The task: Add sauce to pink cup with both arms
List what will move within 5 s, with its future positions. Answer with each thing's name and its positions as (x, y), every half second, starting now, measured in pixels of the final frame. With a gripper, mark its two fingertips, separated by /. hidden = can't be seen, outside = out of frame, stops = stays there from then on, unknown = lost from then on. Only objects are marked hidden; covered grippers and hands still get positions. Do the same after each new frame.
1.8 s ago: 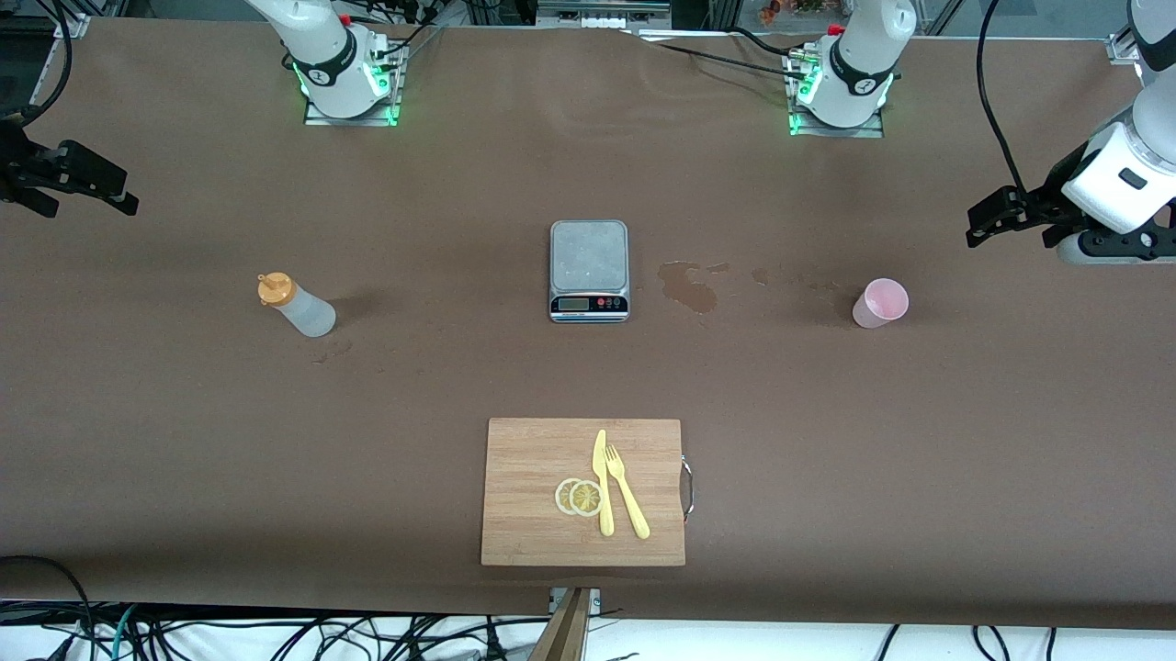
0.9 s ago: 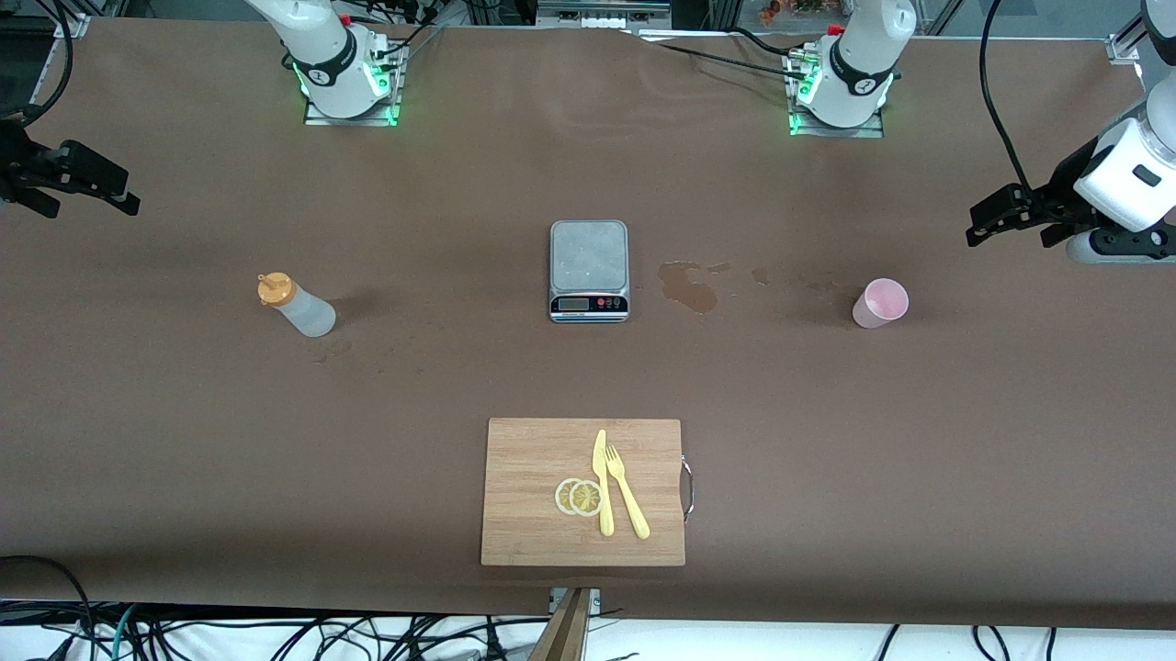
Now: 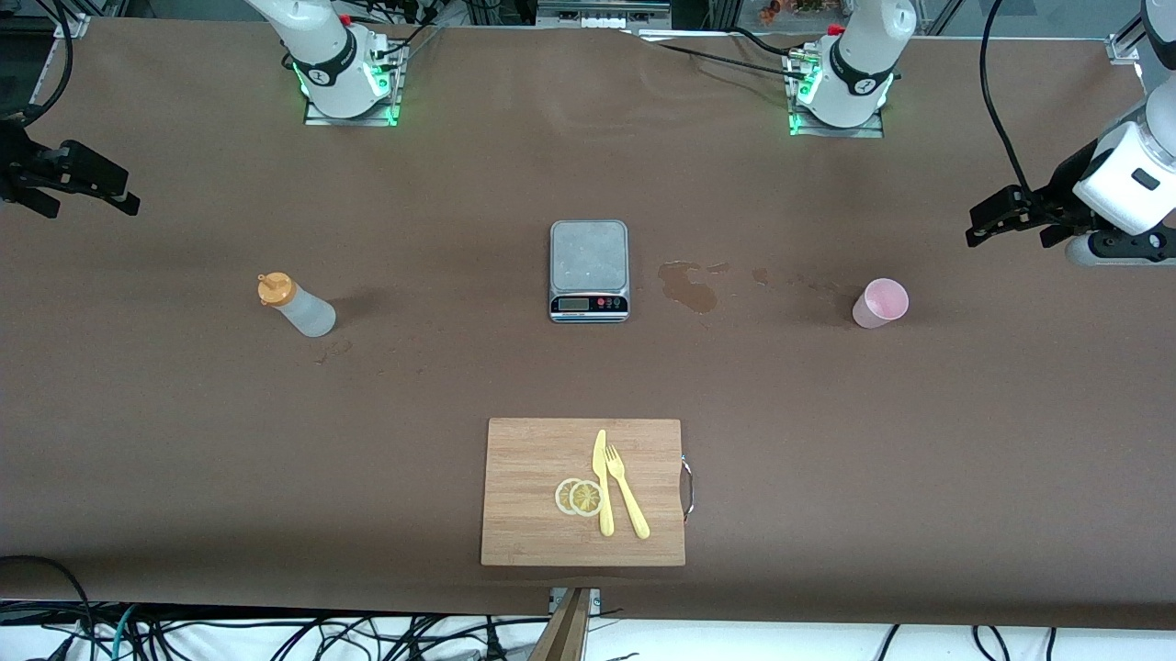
pink cup: (880, 303) (880, 303) (880, 303) (880, 303) (880, 303) (880, 303) (880, 303) (880, 299) (885, 293) (801, 277) (709, 261)
robot's left gripper: (971, 239)/(1039, 239) (977, 240)/(1044, 239) (965, 253)/(1030, 252) (958, 261)/(1021, 258) (933, 287)/(988, 282) (900, 299)/(946, 298) (888, 297)/(921, 297) (897, 298)/(900, 298) (909, 291)/(911, 291) (818, 267)/(819, 267) (692, 232)/(693, 232)

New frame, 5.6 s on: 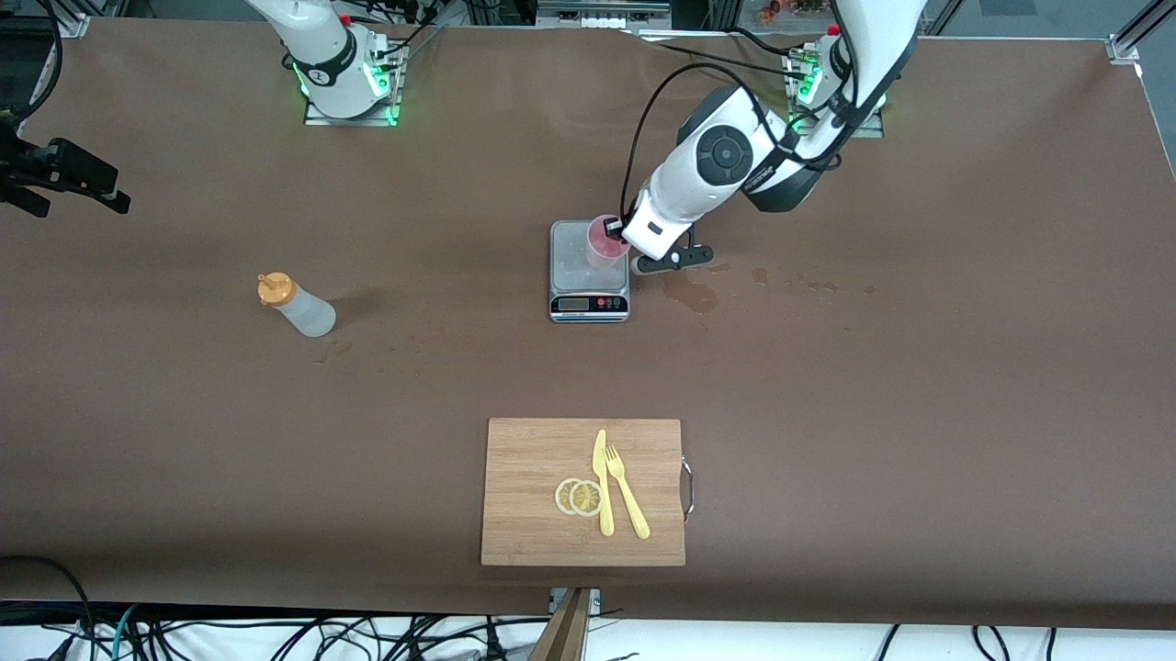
robot's left gripper: (625, 236)/(626, 236) (625, 244)/(626, 244) (621, 242)/(623, 242) (604, 243)/(619, 240) (596, 251)/(640, 241) (649, 217)/(699, 209) (767, 227)/(825, 218) (895, 273)/(953, 254) (929, 278)/(989, 258) (960, 240)/(1029, 239) (959, 227)/(1029, 228)
robot's right gripper: (48, 210)/(123, 207) (48, 210)/(123, 207) (48, 210)/(123, 207) (48, 210)/(123, 207) (34, 214)/(110, 199) (78, 253)/(128, 207) (130, 298)/(147, 241) (198, 314)/(201, 259) (251, 310)/(252, 260) (279, 316)/(281, 270) (296, 320)/(298, 276)

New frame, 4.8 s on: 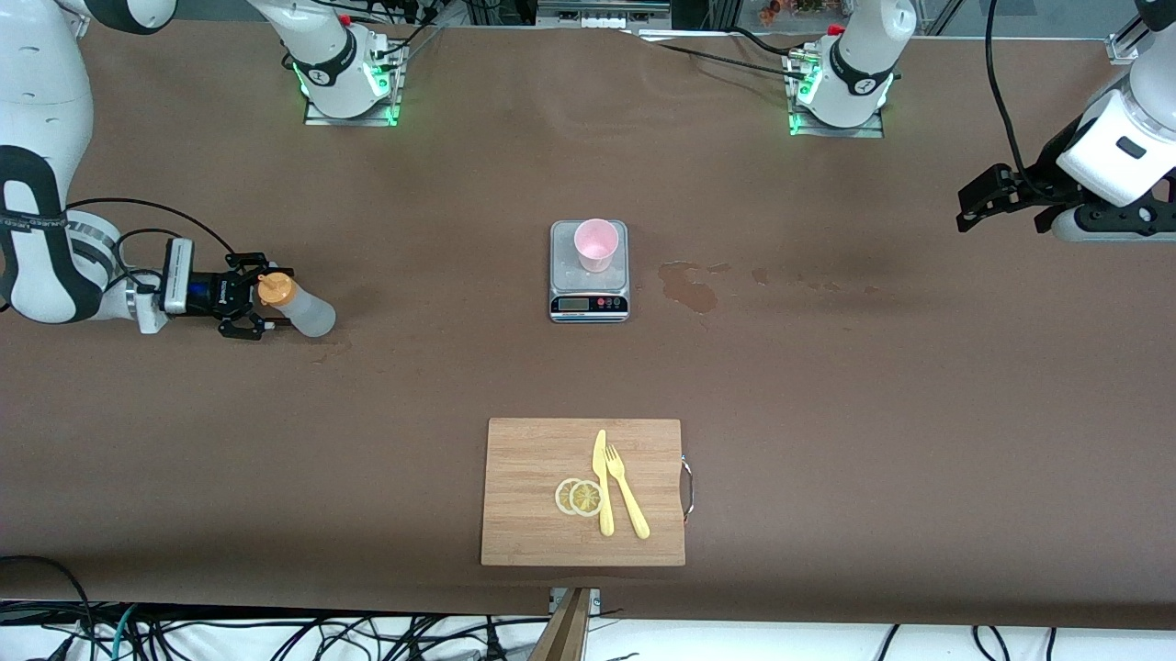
sauce bottle with orange cap: (298, 305) (296, 310) (298, 312) (320, 303) (344, 293) (396, 268) (445, 240) (470, 215) (484, 206) (497, 197) (509, 189)
robot's right gripper: (290, 320)/(292, 274) (304, 311)/(306, 287) (299, 325)/(300, 306) (311, 324)/(312, 304) (345, 309)/(346, 289) (396, 285)/(399, 265) (444, 255)/(449, 237) (470, 231)/(476, 214) (489, 216)/(496, 199) (501, 209)/(507, 193) (505, 206)/(512, 191)

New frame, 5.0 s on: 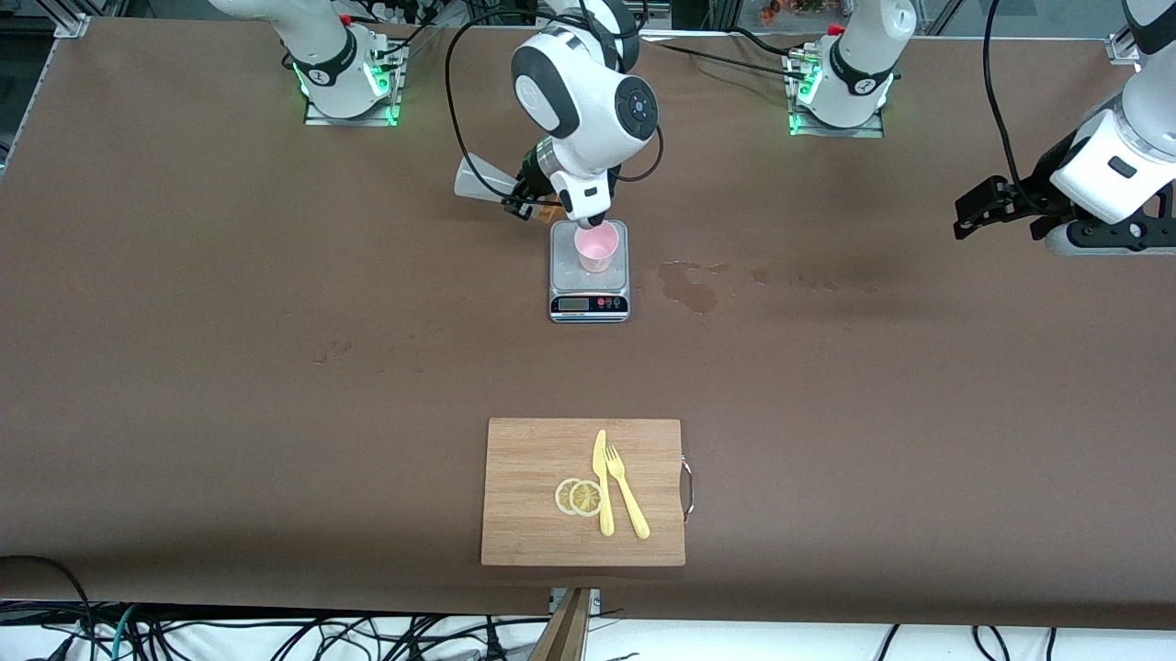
sauce bottle with orange cap: (509, 189) (516, 194) (520, 196) (514, 199) (503, 204) (492, 209) (454, 224) (378, 254) (305, 278) (260, 293) (271, 305)
robot's left gripper: (960, 231)/(1029, 231) (959, 228)/(1029, 228) (961, 226)/(1030, 226) (969, 227)/(1037, 226) (967, 227)/(1035, 226) (967, 227)/(1035, 226) (965, 227)/(1033, 226) (877, 230)/(944, 239) (824, 224)/(887, 239) (867, 240)/(933, 247) (894, 238)/(961, 242)
robot's right gripper: (505, 206)/(512, 191) (514, 211)/(521, 195) (517, 213)/(524, 198) (517, 213)/(523, 197) (514, 211)/(520, 195) (513, 216)/(519, 200) (455, 236)/(463, 217) (360, 265)/(365, 243) (294, 286)/(294, 264) (267, 302)/(265, 281) (277, 320)/(276, 301)

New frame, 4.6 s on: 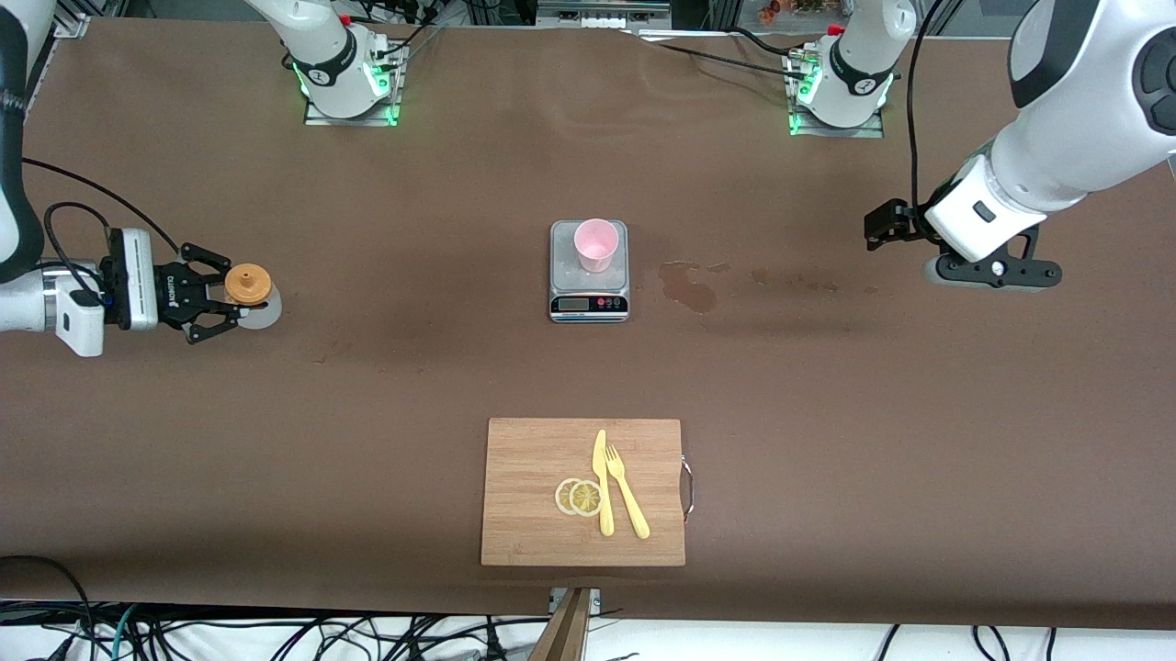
sauce bottle with orange cap: (254, 296) (274, 307) (292, 316) (300, 316) stops
robot's left gripper: (872, 242)/(938, 247) (894, 238)/(961, 241) stops
robot's right gripper: (266, 304)/(264, 284) (281, 321)/(279, 303) (302, 320)/(301, 304) (308, 323)/(307, 307) (303, 344)/(304, 300) (244, 344)/(243, 295) (115, 286)/(118, 225) (33, 242)/(64, 178) (23, 220)/(84, 174) (35, 211)/(111, 192) (52, 205)/(131, 197)

